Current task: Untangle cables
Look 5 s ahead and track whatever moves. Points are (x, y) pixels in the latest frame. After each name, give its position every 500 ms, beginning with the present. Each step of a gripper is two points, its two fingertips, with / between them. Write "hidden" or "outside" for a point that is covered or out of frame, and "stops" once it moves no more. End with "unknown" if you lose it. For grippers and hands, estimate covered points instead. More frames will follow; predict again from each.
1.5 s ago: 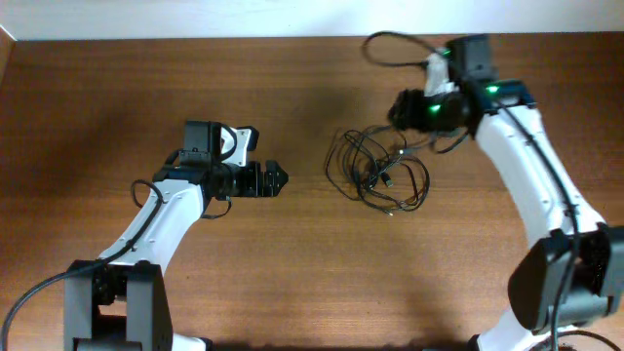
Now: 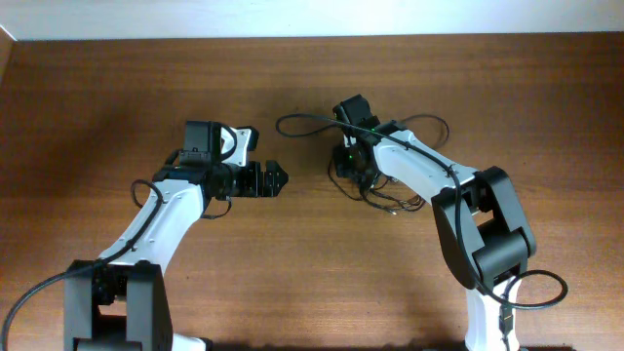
black USB cable: (382, 179) (383, 184) (378, 197) (374, 203) (353, 197) (334, 193) (327, 192) (326, 190) (341, 191) (342, 189) (343, 175)
tangled black cables: (380, 177) (382, 183) (377, 195) (372, 200) (352, 195) (334, 192) (327, 192) (328, 187) (348, 189) (348, 186) (339, 176)
robot's left gripper: (249, 179)/(285, 178) (249, 179)/(285, 178) (249, 179)/(285, 178) (249, 179)/(285, 178) (249, 179)/(285, 178) (249, 179)/(285, 178) (249, 179)/(285, 178) (242, 190)/(278, 185) (284, 175)/(307, 189) (304, 165)/(323, 181) (294, 171)/(296, 171)
robot's right gripper: (346, 166)/(354, 164) (350, 159)/(350, 159) (343, 179)/(343, 179) (325, 199)/(337, 196) (328, 201)/(328, 201) (330, 140)/(330, 140) (330, 142)/(330, 142) (341, 125)/(341, 125) (345, 123)/(345, 123) (345, 123)/(345, 123) (376, 108)/(376, 108)

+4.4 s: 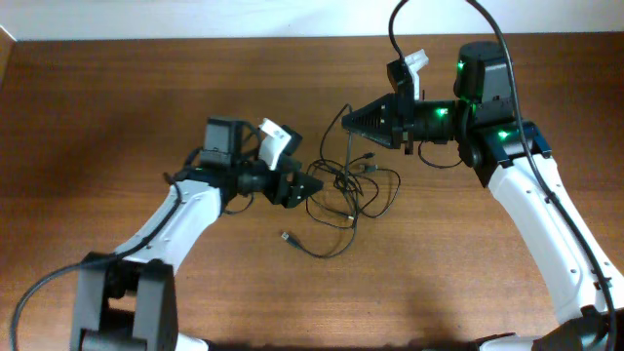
black USB cable: (341, 191) (343, 179) (340, 159) (344, 162) (348, 165) (349, 165) (349, 164) (344, 163) (354, 166) (404, 148) (449, 124)
tangled black cables: (348, 187) (346, 179) (312, 161) (324, 165) (335, 169) (338, 170) (339, 171) (322, 169) (296, 168) (299, 168) (301, 163)
robot's left gripper: (301, 167)/(321, 185) (303, 167)/(308, 168) (263, 168)/(263, 168) (241, 172)/(241, 172) (265, 156)/(277, 149) (311, 172)/(340, 173) (326, 176)/(336, 178) (275, 170)/(275, 170) (246, 175)/(246, 175) stops
robot's right gripper: (345, 123)/(345, 123) (362, 111)/(362, 111) (378, 111)/(378, 111) (378, 112)/(377, 112) (377, 115)/(377, 115) (377, 115)/(377, 115) (377, 115)/(377, 115) (377, 115)/(377, 115) (427, 160)/(427, 160) (507, 133)/(507, 133) outside

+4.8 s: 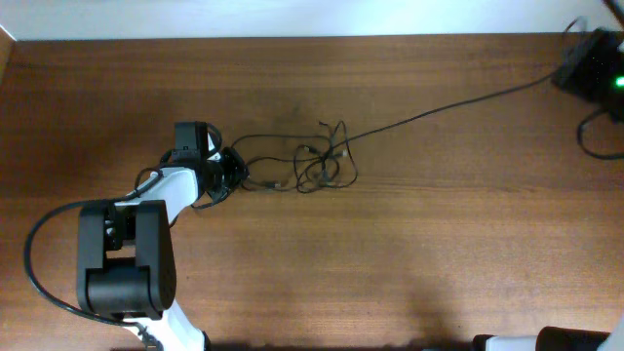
black USB cable: (439, 112) (463, 141) (488, 171) (513, 200) (520, 200) (527, 200) stops
robot's right gripper: (571, 48)/(571, 48) (622, 96)/(622, 97) (548, 153)/(548, 153) (480, 173)/(489, 179) (461, 187)/(487, 202) (485, 184)/(523, 204) (464, 163)/(498, 179) (453, 163)/(453, 164) (498, 181)/(498, 181) (479, 187)/(480, 187) (477, 166)/(477, 166)

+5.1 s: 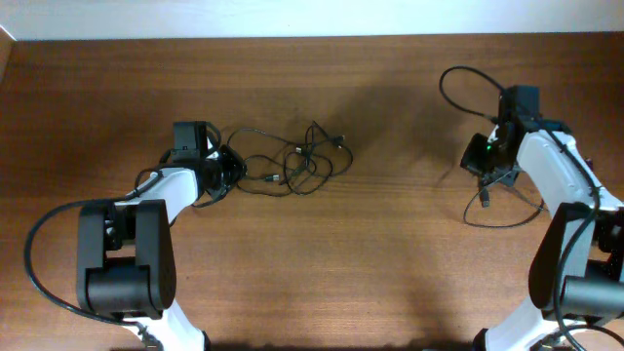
tangled black cables: (296, 164) (296, 164) (297, 164) (298, 164) (296, 158) (251, 181) (214, 201) (226, 195) (226, 198) stops
robot's left gripper: (241, 171)/(243, 169) (242, 170)/(242, 170) (251, 167)/(257, 161) (256, 161)/(262, 157) (269, 139)/(269, 139) (213, 105)/(213, 105) (286, 162)/(286, 162) (328, 204)/(369, 206) (225, 172)/(274, 161) (159, 192)/(207, 171) (141, 199)/(185, 170)
robot's right gripper: (473, 170)/(473, 170) (487, 191)/(490, 193) (442, 149)/(457, 153) (389, 156)/(416, 159) (340, 150)/(374, 160) (342, 158)/(379, 168) (364, 164)/(396, 181) (378, 169)/(411, 183) (360, 171)/(389, 175) (253, 191)/(274, 162) (233, 202)/(260, 170)

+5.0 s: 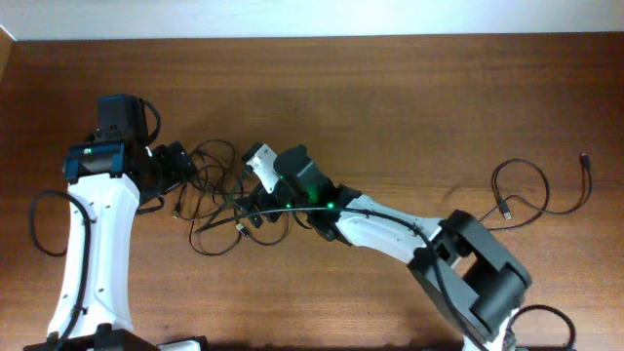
tangled black cables: (222, 199) (222, 199) (219, 199) (224, 205) (258, 207) (273, 214) (288, 220) stops
robot's right gripper: (233, 202)/(260, 170) (241, 196)/(253, 182) (249, 192)/(249, 191) (251, 181)/(251, 181) (267, 155)/(267, 155) (300, 164)/(300, 164) (331, 164)/(342, 164) (330, 183)/(332, 183) (261, 213)/(261, 213) (303, 177)/(324, 187) (261, 253)/(292, 237)

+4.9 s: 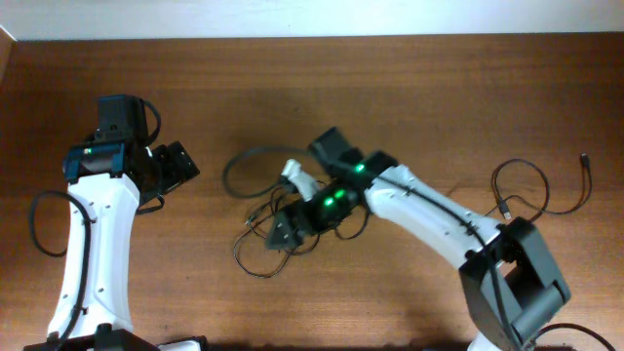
tangled black cables: (286, 221) (285, 222) (285, 202) (292, 191) (297, 189) (297, 190) (297, 190) (293, 203) (290, 219) (293, 216) (289, 191)
robot's left gripper: (141, 199)/(185, 170) (141, 199)/(185, 170) (141, 199)/(185, 170) (141, 199)/(185, 170) (141, 199)/(185, 170) (141, 199)/(185, 170) (141, 199)/(185, 170) (141, 199)/(185, 170) (162, 180)/(203, 151) (271, 197)/(294, 203) (250, 172)/(250, 172)
robot's right gripper: (269, 244)/(296, 233) (271, 239)/(271, 239) (291, 159)/(291, 159) (336, 177)/(336, 177) (379, 188)/(399, 187) (309, 200)/(329, 193) (282, 211)/(293, 204) (273, 191)/(274, 191) (296, 180)/(296, 181) (303, 175)/(303, 175) (306, 172)/(306, 172)

